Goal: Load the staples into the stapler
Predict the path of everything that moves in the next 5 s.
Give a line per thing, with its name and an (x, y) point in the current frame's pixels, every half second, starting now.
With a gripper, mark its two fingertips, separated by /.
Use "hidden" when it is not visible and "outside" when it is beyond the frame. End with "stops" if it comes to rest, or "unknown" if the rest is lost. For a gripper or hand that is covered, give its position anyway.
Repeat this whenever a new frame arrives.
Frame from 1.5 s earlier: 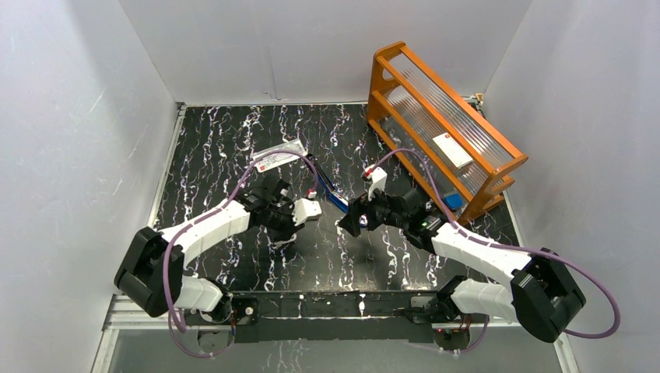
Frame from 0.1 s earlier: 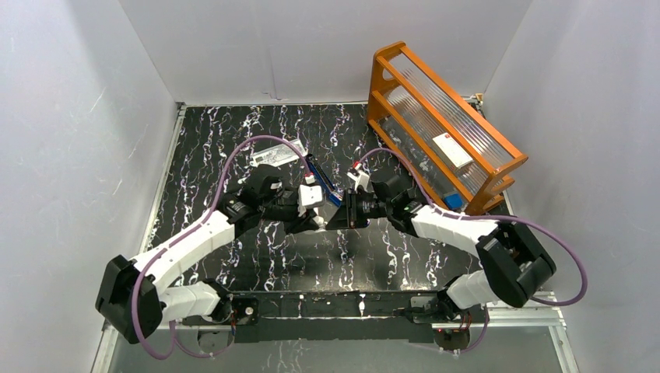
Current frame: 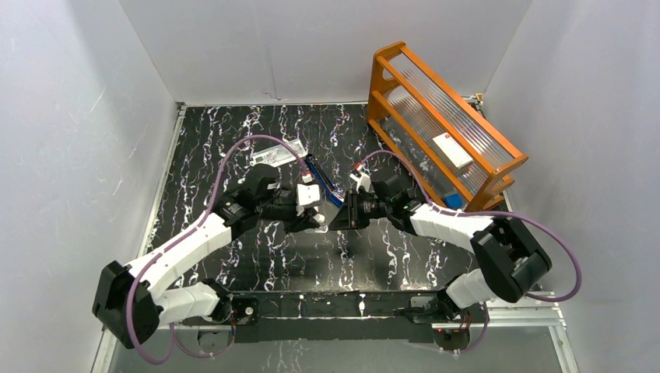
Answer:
small white stapler: (318, 224) (320, 222) (322, 221) (322, 221) (322, 221) (325, 218) (324, 218) (322, 219) (321, 215) (323, 214) (327, 212)
robot's right gripper: (329, 226)/(332, 227) (332, 222)/(339, 222) (331, 226)/(338, 220) (331, 225)/(335, 218) (332, 221)/(334, 220) (333, 225)/(335, 225) (333, 228)/(339, 221) (332, 221)/(335, 221) (330, 218)/(332, 219) (331, 220)/(331, 220) (342, 219)/(342, 219)

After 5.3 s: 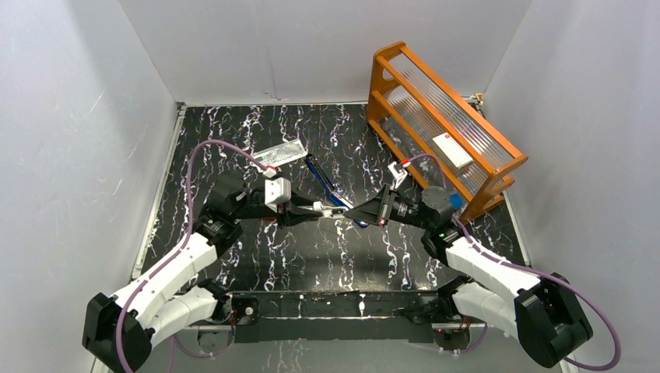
small white stapler: (330, 210) (330, 209) (330, 209) (328, 215) (326, 222) (326, 223) (325, 222) (327, 229) (316, 238) (307, 240) (309, 240)
robot's left gripper: (322, 206)/(323, 211) (322, 203)/(322, 209) (321, 203)/(322, 208) (318, 202)/(319, 208) (324, 214)/(323, 219) (324, 217)/(323, 222) (324, 217)/(323, 222) (313, 205)/(315, 226) (262, 171)/(283, 184) (188, 158)/(217, 149) (207, 161)/(236, 156)
robot's right gripper: (347, 212)/(347, 212) (349, 211)/(349, 211) (348, 211)/(348, 211) (352, 212)/(354, 211) (348, 224)/(353, 198) (321, 241)/(323, 216) (320, 230)/(322, 219) (326, 238)/(328, 228) (317, 248)/(321, 240) (304, 245)/(307, 237) (304, 243)/(307, 236)

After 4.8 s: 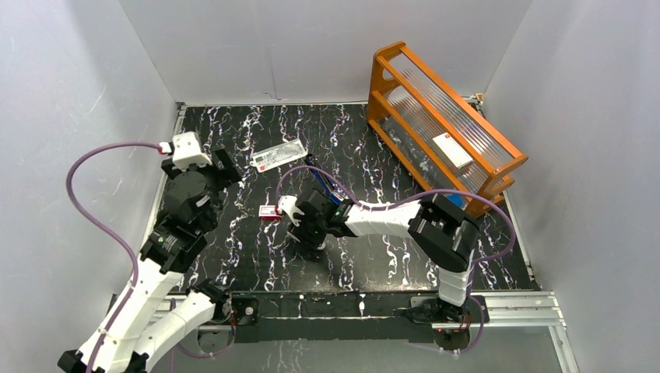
robot's left gripper: (200, 159)/(229, 152) (208, 162)/(238, 158) (220, 160)/(253, 159) (235, 168)/(266, 164) (248, 203)/(274, 198) (253, 199)/(279, 195) stops
robot's right gripper: (304, 244)/(307, 236) (306, 247)/(312, 236) (305, 246)/(320, 222) (313, 205)/(332, 193) (302, 213)/(308, 211) (303, 210)/(312, 208) (299, 210)/(310, 207) (300, 211)/(308, 209) (303, 209)/(307, 208) (307, 204)/(310, 204) (344, 239)/(348, 238)

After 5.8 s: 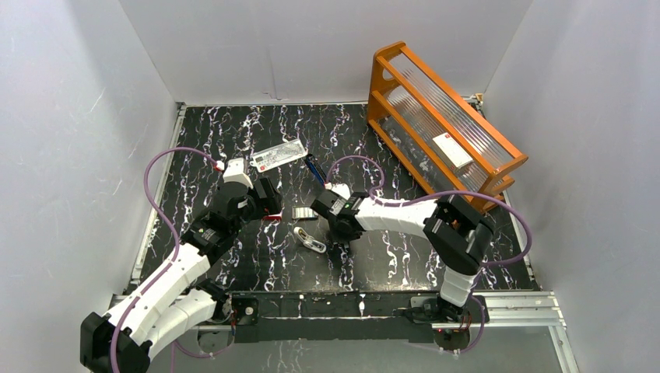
robot's right gripper: (339, 241)/(348, 239) (339, 240)/(347, 239) (340, 239)/(346, 238) (338, 226)/(342, 225) (345, 194)/(349, 192) (342, 201)/(345, 198) stops

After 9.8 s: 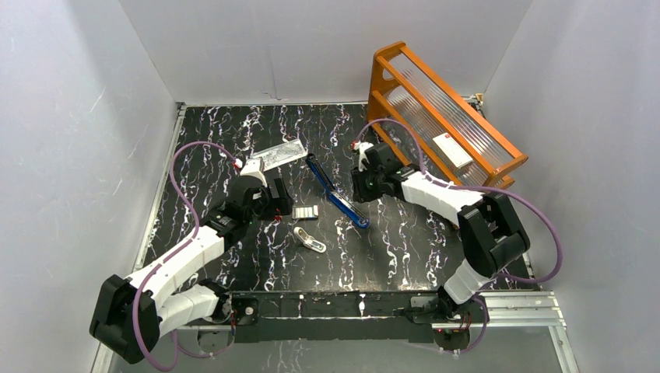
blue stapler: (336, 193) (337, 193) (343, 187) (343, 185) (342, 198) (343, 209) (353, 235) (357, 245) stops
robot's right gripper: (353, 198)/(360, 196) (364, 211)/(370, 210) (357, 220)/(363, 220) (356, 207)/(366, 206) (336, 192)/(356, 191) (339, 190)/(349, 190) (348, 216)/(358, 215) (346, 220)/(362, 218) (350, 229)/(359, 228) stops

